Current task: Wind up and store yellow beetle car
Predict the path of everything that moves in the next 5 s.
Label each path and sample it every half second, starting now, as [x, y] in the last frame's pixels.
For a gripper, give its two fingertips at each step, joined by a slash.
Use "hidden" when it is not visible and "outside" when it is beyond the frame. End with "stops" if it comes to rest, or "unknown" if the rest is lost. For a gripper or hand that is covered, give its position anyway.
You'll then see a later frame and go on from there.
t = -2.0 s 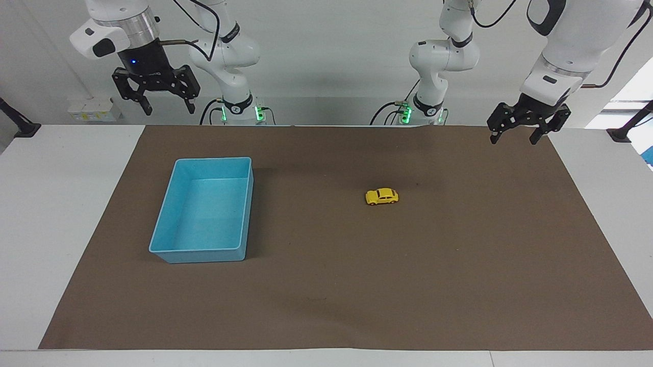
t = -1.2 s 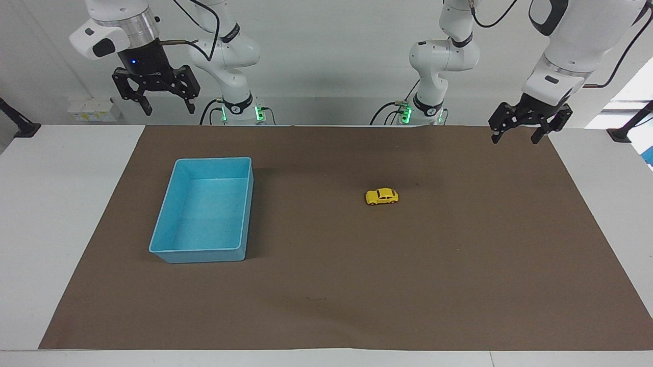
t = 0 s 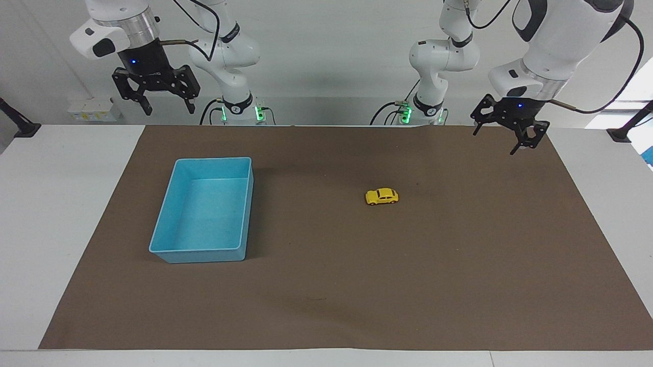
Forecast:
yellow beetle toy car: [382, 197] [382, 197] [382, 197] [382, 197] [382, 197] [382, 197] [382, 195] [390, 196] [405, 199] [419, 201] [428, 203]
robot's left gripper: [479, 134]/[513, 151] [469, 147]/[491, 174] [440, 164]/[452, 192] [405, 179]/[411, 204] [386, 183]/[391, 205] [381, 181]/[387, 201] [382, 187]/[385, 197] [390, 189]/[391, 198] [407, 192]/[408, 201] [422, 194]/[425, 204] [431, 195]/[433, 205]

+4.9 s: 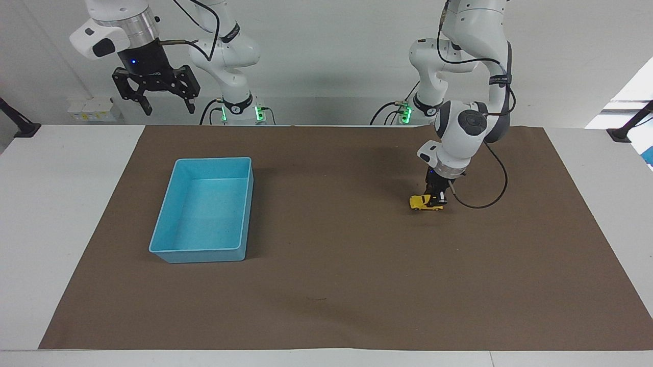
yellow beetle toy car: [426, 203] [433, 203] [393, 202] [301, 202] [273, 203] [267, 203] stops
robot's left gripper: [428, 195]/[431, 205] [435, 196]/[438, 206] [437, 192]/[448, 214] [442, 190]/[469, 207] [488, 182]/[522, 189] [506, 153]/[543, 155] [505, 133]/[543, 134] [502, 132]/[540, 133] [508, 131]/[545, 132] stops
robot's right gripper: [151, 112]/[191, 111] [151, 112]/[191, 111] [151, 112]/[191, 111] [151, 112]/[191, 111] [151, 112]/[191, 111] [151, 112]/[191, 111] [153, 101]/[192, 98] [178, 100]/[214, 88] [211, 135]/[231, 112] [248, 164]/[257, 139] [258, 186]/[264, 162]

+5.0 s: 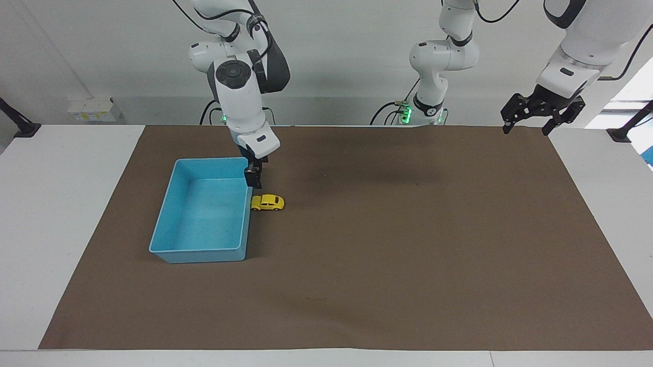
yellow beetle toy car: [267, 203] [267, 203] [267, 203] [269, 204] [273, 208] [276, 208] [264, 201] [228, 196] [214, 199] [212, 204] [216, 209]
robot's right gripper: [258, 187]/[264, 163] [269, 202]/[272, 179] [268, 210]/[271, 189] [269, 206]/[270, 196] [276, 211]/[277, 201] [277, 212]/[278, 201] [275, 204]/[276, 193] [231, 199]/[233, 187] [214, 203]/[216, 191] [213, 207]/[215, 196] [217, 212]/[219, 201]

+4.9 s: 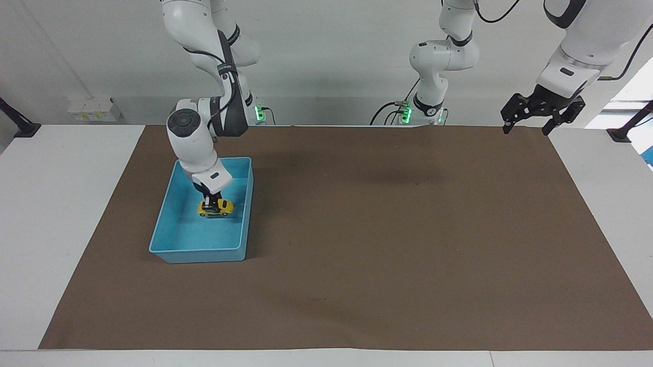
robot's right gripper: [216, 211]/[218, 200] [218, 215]/[221, 199] [211, 212]/[218, 187] [192, 194]/[216, 171] [174, 171]/[208, 154] [169, 165]/[206, 155] [162, 133]/[200, 132] [157, 128]/[195, 127] [155, 125]/[193, 124] stops

